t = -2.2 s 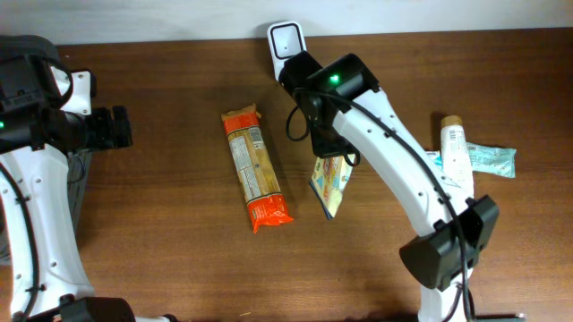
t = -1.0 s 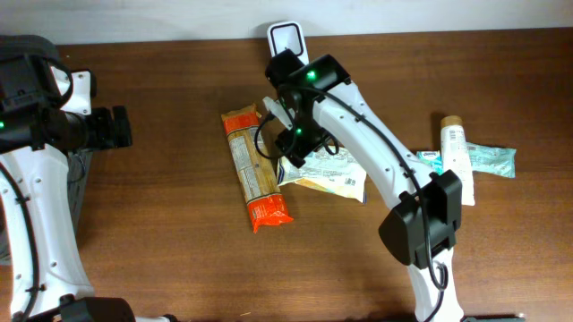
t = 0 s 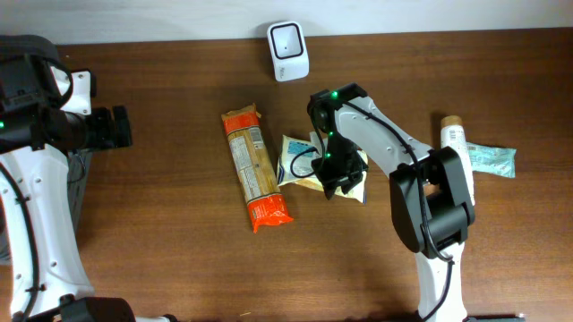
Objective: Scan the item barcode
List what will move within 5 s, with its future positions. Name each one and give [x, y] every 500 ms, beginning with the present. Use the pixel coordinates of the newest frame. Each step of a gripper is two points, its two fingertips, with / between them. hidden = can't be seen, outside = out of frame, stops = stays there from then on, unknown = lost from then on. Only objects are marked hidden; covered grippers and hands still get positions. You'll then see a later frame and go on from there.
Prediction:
pale yellow snack bag: [323, 169] [330, 165] [331, 165] [343, 165] [346, 165] [346, 165] [329, 168] [326, 178] stops
robot's right gripper: [328, 198]/[341, 193] [338, 160]/[358, 152] [266, 151]/[284, 137] [302, 195]/[321, 184] [367, 125]/[394, 124] [371, 135]/[396, 134] [314, 153]/[334, 142] [293, 155]/[311, 141] [361, 112]/[396, 101] [364, 180]/[389, 184] [383, 193]/[386, 194]

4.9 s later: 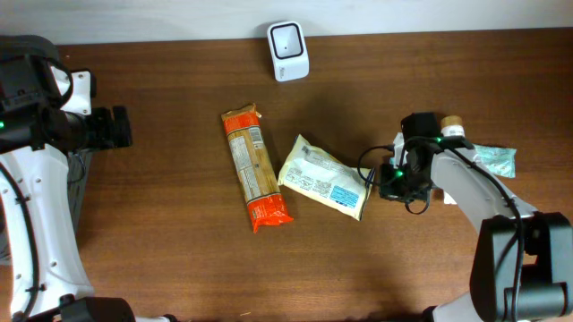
pale yellow snack bag: [326, 178] [324, 177] [318, 168] [302, 166] [314, 169] [327, 172] [321, 177] [318, 178] [293, 191] [298, 180] [304, 169]
orange spaghetti packet: [256, 168] [256, 168] [254, 168] [243, 170] [240, 170] [238, 170] stops
robot's right gripper: [383, 193]/[387, 193] [368, 190]/[372, 190] [340, 160]/[366, 162] [320, 169]/[339, 171] [336, 179]/[336, 179] [372, 172]/[372, 172] [344, 160]/[369, 156] [333, 160]/[354, 160] [325, 175]/[325, 175] [355, 158]/[355, 158] [361, 150]/[361, 150]

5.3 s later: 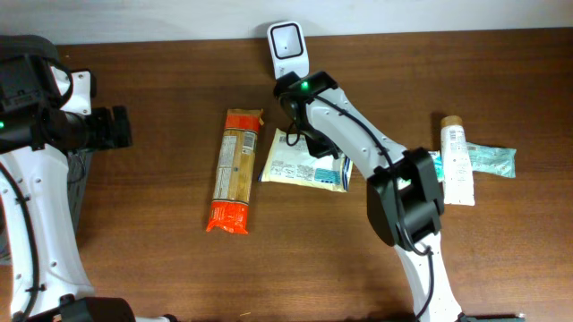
pale yellow snack bag: [307, 162] [307, 162] [303, 164] [311, 159] [329, 150] [327, 149] [315, 152] [314, 157] [319, 157] [323, 145] [325, 134]
robot's right gripper: [343, 147]/[343, 147] [338, 147]/[364, 143] [314, 159]/[329, 151] [327, 164]/[327, 164] [328, 136]/[328, 136] [332, 139]/[332, 139] [319, 151]/[337, 143] [275, 163]/[294, 148] [273, 188]/[292, 178] [328, 164]/[353, 152] [344, 126]/[375, 126]

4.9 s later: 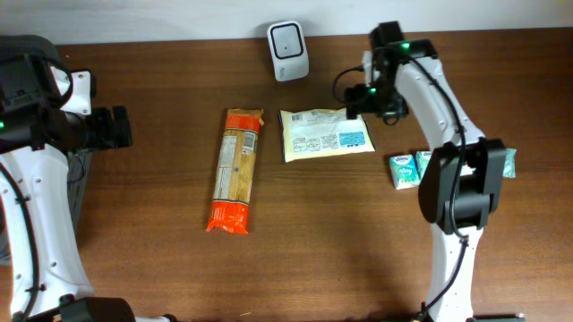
pale yellow snack bag: [326, 134] [322, 133] [307, 133] [300, 110] [303, 77] [306, 9] hidden hidden hidden hidden hidden
robot's right gripper: [347, 116]/[381, 115] [340, 132]/[350, 132] [329, 138]/[329, 138] [327, 106]/[327, 106] [321, 69]/[321, 69] [315, 0]/[315, 0] outside outside outside outside outside

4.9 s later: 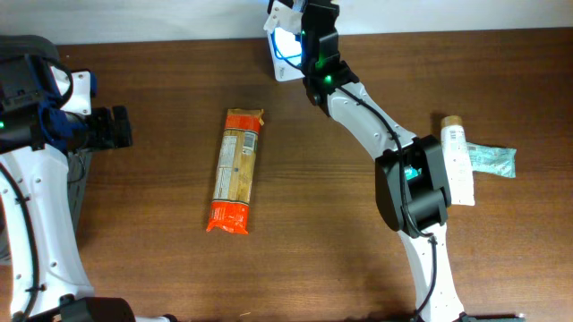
pale yellow snack bag: hidden [298, 25] [375, 113] [429, 152] stops
orange spaghetti packet: [235, 171] [235, 171] [235, 171] [235, 171] [235, 171] [235, 171] [254, 175] [286, 182] [285, 182] [284, 182] [318, 162]
robot's right gripper: outside [324, 4]/[324, 4] [446, 109]/[446, 109] [466, 148]/[486, 164] [265, 129]/[295, 117] [238, 154]/[262, 142] [239, 158]/[241, 157] [287, 166]/[301, 163] [288, 183]/[318, 176] [295, 195]/[298, 194] [338, 173]/[339, 173]

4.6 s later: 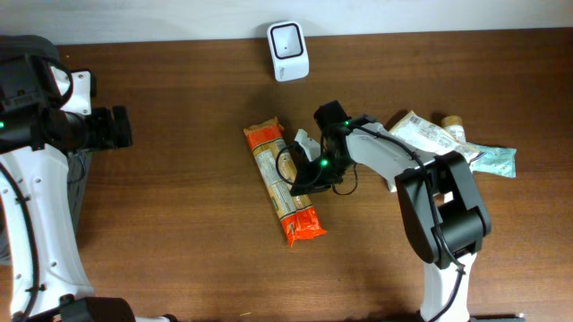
orange spaghetti packet: [284, 182] [326, 158] [327, 157] [324, 159] [313, 151] [294, 119] [301, 52] [302, 43] [306, 45] [291, 49] [279, 52]
robot's right gripper: [296, 194]/[297, 193] [344, 169]/[344, 169] [307, 183]/[340, 165] [314, 181]/[349, 165] [324, 180]/[326, 179] [295, 169]/[297, 167] [316, 47]/[319, 45] [326, 54]/[327, 52] [336, 51]/[337, 50] [336, 49]/[337, 47] [316, 98]/[319, 96]

